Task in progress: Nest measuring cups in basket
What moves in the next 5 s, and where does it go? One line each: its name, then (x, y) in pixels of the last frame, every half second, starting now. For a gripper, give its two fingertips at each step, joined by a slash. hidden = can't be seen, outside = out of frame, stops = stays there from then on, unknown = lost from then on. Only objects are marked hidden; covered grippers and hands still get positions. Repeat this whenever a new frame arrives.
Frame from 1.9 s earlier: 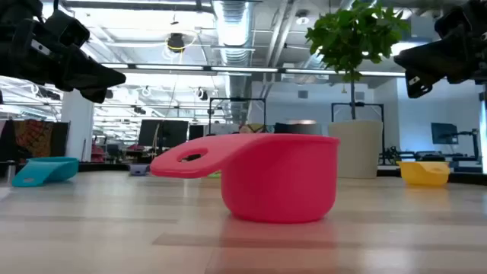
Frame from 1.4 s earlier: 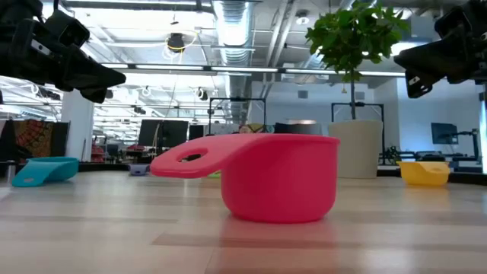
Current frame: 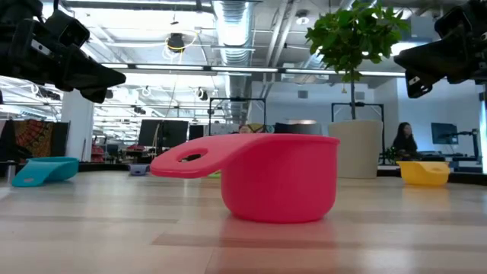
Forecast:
pink measuring cup: (265, 174) (265, 174) (265, 174) (265, 174) (265, 174) (265, 174) (265, 174) (265, 174) (265, 174) (265, 174) (254, 171)
robot's left gripper: (122, 80)/(122, 80) (124, 81)/(124, 81) (132, 81)/(132, 81) (133, 77)/(133, 77) (133, 70)/(133, 70) (131, 45)/(131, 45) (79, 81)/(79, 81) (75, 85)/(75, 85) (42, 71)/(42, 71) (9, 90)/(9, 90) outside
robot's right gripper: (399, 60)/(393, 64) (399, 60)/(393, 64) (396, 62)/(390, 65) (381, 39)/(378, 46) (375, 66)/(374, 73) (342, 68)/(343, 76) (271, 57)/(276, 66) (252, 70)/(265, 81) (297, 94)/(344, 119) (312, 134)/(351, 149) (294, 156)/(314, 163)

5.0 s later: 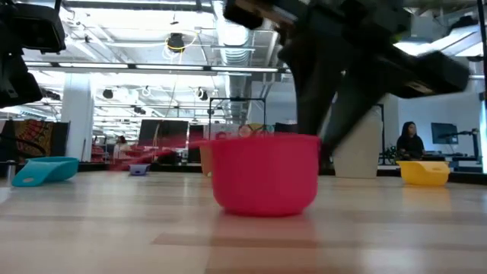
pink measuring cup: (254, 171) (210, 168) (115, 87) (72, 23) (61, 3) hidden hidden hidden hidden hidden hidden
robot's left gripper: outside outside (18, 62)/(18, 62) (10, 69)/(10, 69) (14, 69)/(14, 69) (15, 69)/(15, 69) outside outside outside outside outside
robot's right gripper: (294, 156)/(314, 163) (276, 148)/(277, 148) (165, 80)/(165, 81) (119, 13)/(119, 14) outside outside outside outside outside outside outside

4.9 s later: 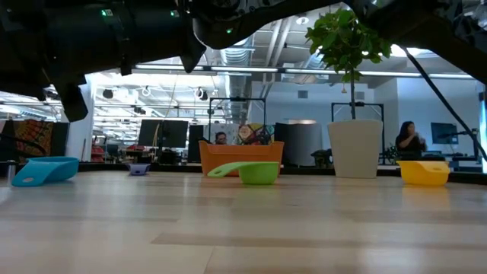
robot's right gripper: outside outside (85, 12)/(99, 27) (43, 66)/(57, 79) outside outside (10, 160)/(17, 163) outside outside outside outside

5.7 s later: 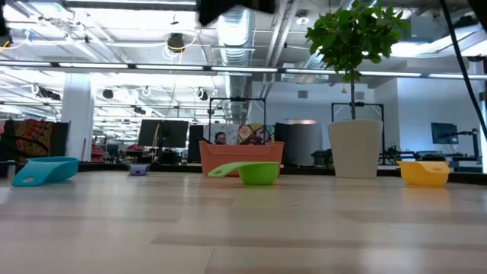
robot's left gripper: outside outside outside (78, 8)/(78, 8) (97, 29)/(97, 29) (136, 45)/(135, 43) (135, 55)/(135, 51) (135, 66)/(136, 64) (144, 78)/(145, 76) stops
robot's right gripper: (201, 27)/(204, 30) outside outside outside (283, 28)/(285, 29) (229, 58)/(229, 59) (216, 91)/(217, 92) (275, 117)/(277, 120) (373, 130)/(381, 132) (406, 120)/(426, 126) outside

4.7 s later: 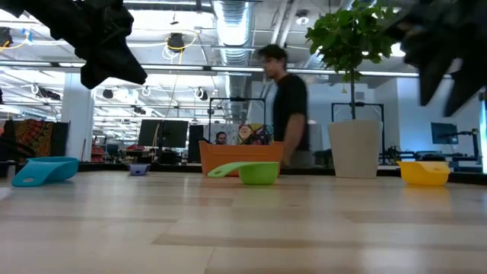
blue measuring cup: hidden hidden hidden hidden (419, 139) (341, 109) (277, 85) (258, 78) (255, 77) (251, 65) (241, 44)
robot's left gripper: (145, 79)/(145, 77) (141, 78)/(141, 76) (143, 84)/(143, 82) (149, 86)/(149, 83) (147, 84)/(147, 82) (144, 75)/(144, 71) (186, 65)/(188, 45) (219, 57)/(220, 31) (220, 42)/(220, 41) (221, 34)/(221, 34) (206, 9)/(206, 9)
robot's right gripper: (422, 108)/(448, 119) outside outside outside outside (331, 96)/(331, 96) (281, 82)/(281, 82) (273, 81)/(273, 82) (272, 81)/(272, 81) (259, 68)/(263, 76) (270, 25)/(277, 38)

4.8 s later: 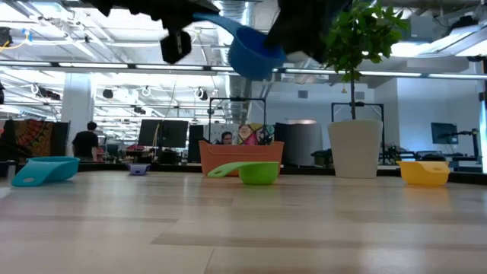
blue measuring cup: (252, 50) (224, 35) (212, 22) (208, 19) (213, 19) (216, 17) (161, 30) (88, 8) hidden hidden (2, 78)
robot's left gripper: (217, 17)/(217, 17) (194, 1)/(194, 1) outside outside outside outside outside (124, 16)/(123, 3) (108, 0)/outside (108, 4)/outside (117, 17)/(114, 5)
robot's right gripper: (261, 46)/(266, 57) (265, 10)/(276, 29) outside/(206, 6) outside/(196, 14) outside/(191, 4) outside (143, 2)/(143, 2) outside outside outside outside

